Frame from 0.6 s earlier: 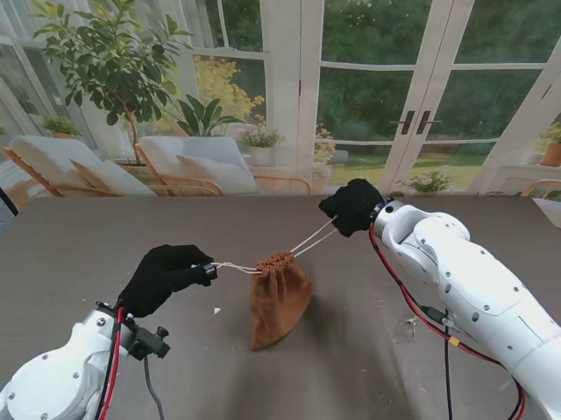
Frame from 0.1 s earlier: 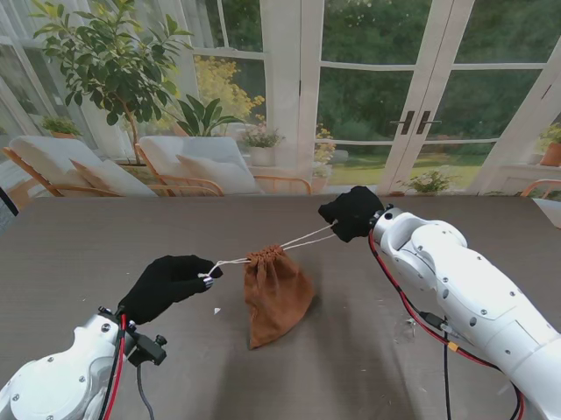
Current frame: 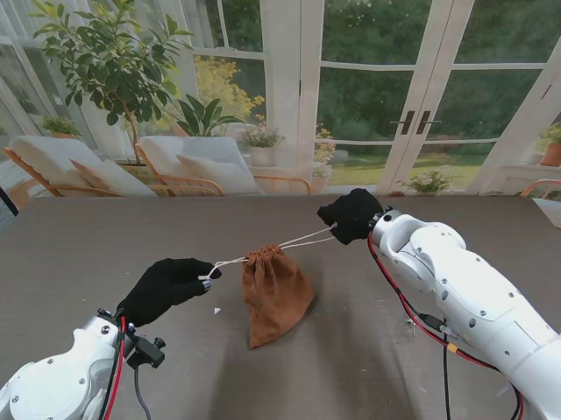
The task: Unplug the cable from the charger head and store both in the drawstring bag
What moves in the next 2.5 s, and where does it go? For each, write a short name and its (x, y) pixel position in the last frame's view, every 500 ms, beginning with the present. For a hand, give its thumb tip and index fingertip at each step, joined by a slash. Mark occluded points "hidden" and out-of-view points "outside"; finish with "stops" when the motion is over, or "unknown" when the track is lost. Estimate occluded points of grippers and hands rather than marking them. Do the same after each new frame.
brown drawstring bag: (275, 294) (270, 295) (266, 298) stops
left hand: (209, 284)/(219, 273) (205, 303)/(209, 278) (198, 290)/(201, 269) (196, 279)/(197, 257) (209, 273)/(209, 242) (221, 274)/(220, 240)
right hand: (333, 231)/(329, 223) (326, 237)/(328, 226) (324, 234)/(325, 221) (323, 233)/(325, 218) (332, 242)/(332, 223) (344, 257)/(342, 236)

